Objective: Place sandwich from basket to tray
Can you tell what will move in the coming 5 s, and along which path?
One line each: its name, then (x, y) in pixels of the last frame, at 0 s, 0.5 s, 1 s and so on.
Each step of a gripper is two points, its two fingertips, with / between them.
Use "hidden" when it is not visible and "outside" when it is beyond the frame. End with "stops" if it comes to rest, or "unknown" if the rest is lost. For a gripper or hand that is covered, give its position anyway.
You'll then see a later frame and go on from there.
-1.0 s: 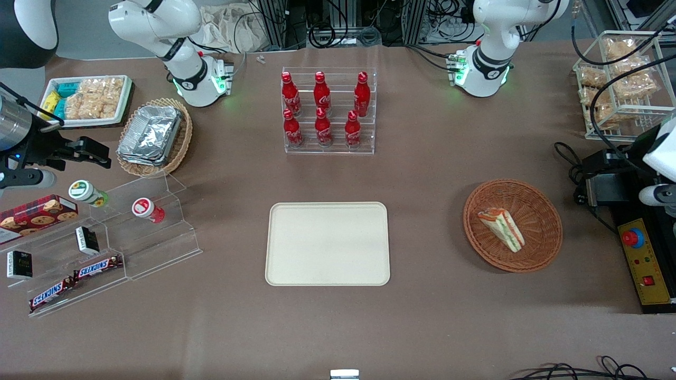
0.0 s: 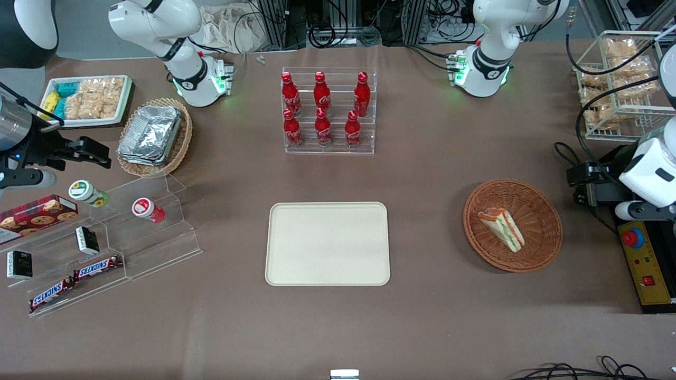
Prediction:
wrapped triangular sandwich: (503, 228) (503, 228) (503, 228) (503, 228) (503, 228) (503, 228) (503, 229) (510, 217) (528, 206) hidden hidden
gripper: (570, 188)/(616, 188) (557, 180)/(599, 180) (529, 217)/(563, 212) (510, 231)/(536, 217) (502, 234)/(525, 220) (498, 237)/(518, 222) (499, 234)/(510, 226) (509, 220)/(514, 217) (531, 205)/(536, 202) (486, 207)/(492, 206) (397, 228)/(403, 228)

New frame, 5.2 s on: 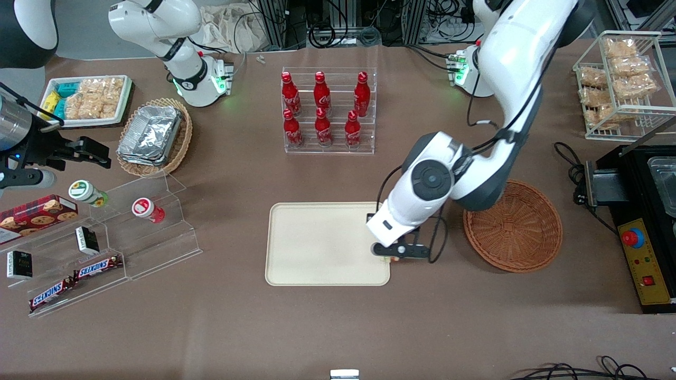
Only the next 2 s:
gripper: (381, 233)/(386, 233) (368, 236)/(374, 236) (361, 236)/(385, 237) (395, 221)/(430, 222) (489, 213)/(529, 211)

